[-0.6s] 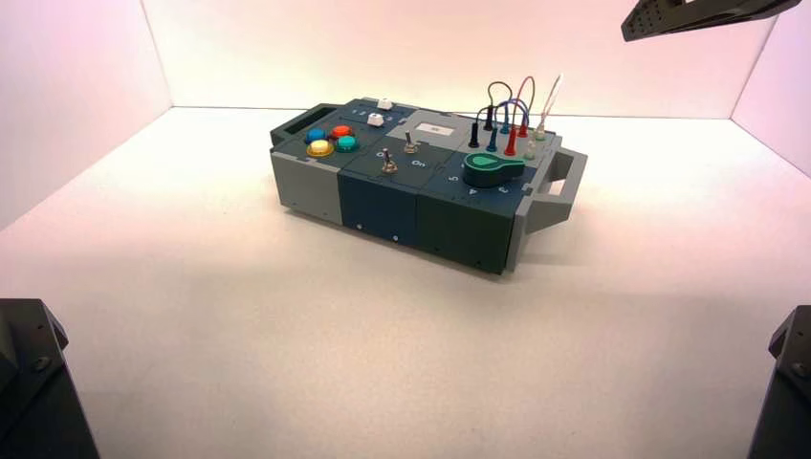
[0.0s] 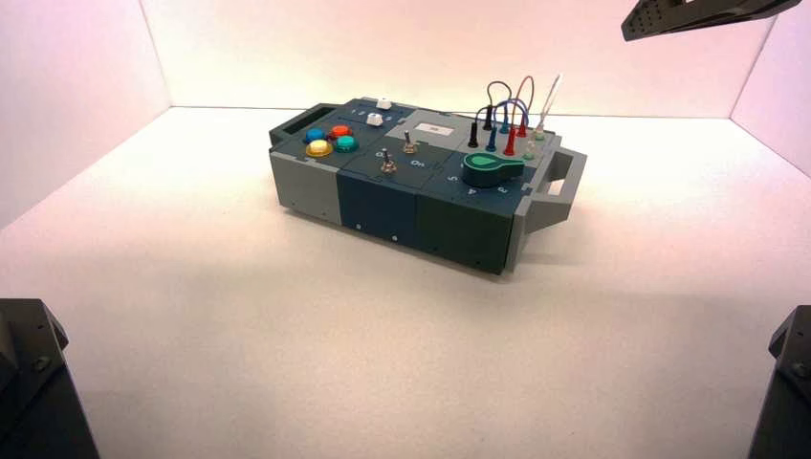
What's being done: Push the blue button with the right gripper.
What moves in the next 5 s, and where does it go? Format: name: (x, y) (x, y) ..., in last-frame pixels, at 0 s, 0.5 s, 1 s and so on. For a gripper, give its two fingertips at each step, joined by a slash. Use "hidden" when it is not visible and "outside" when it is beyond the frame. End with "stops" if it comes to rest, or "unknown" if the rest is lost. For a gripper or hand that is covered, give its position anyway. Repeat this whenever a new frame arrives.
control box with buttons, switches and wires: (423, 181) (423, 181) (423, 181) (424, 181) (425, 182) (441, 185) (496, 199) (552, 213) (564, 217) stops
robot's left gripper: outside outside (273, 84)/(273, 84) (292, 103)/(292, 103) (311, 112)/(311, 112) (311, 120)/(312, 120) (354, 128)/(354, 128) (395, 144)/(395, 144) (373, 75)/(373, 75) outside outside
robot's right gripper: (672, 21)/(672, 21) (682, 3)/(682, 3) outside outside outside outside outside outside (675, 10)/(676, 10) (632, 39)/(633, 39) (553, 70)/(553, 70)

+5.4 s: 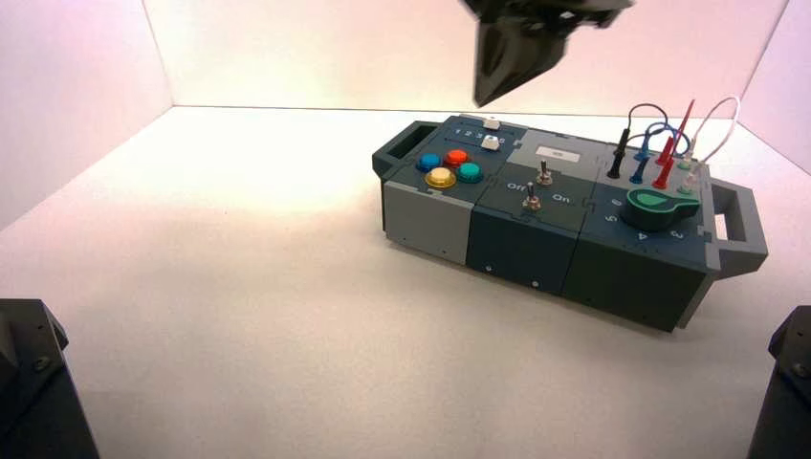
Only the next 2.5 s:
robot's left gripper: outside (208, 12)/(208, 12) outside outside outside outside
robot's right gripper: (494, 94)/(495, 94) (456, 122)/(457, 122) (439, 122)/(439, 122) (439, 154)/(440, 154) (430, 155)/(430, 155) (437, 145)/(437, 144)

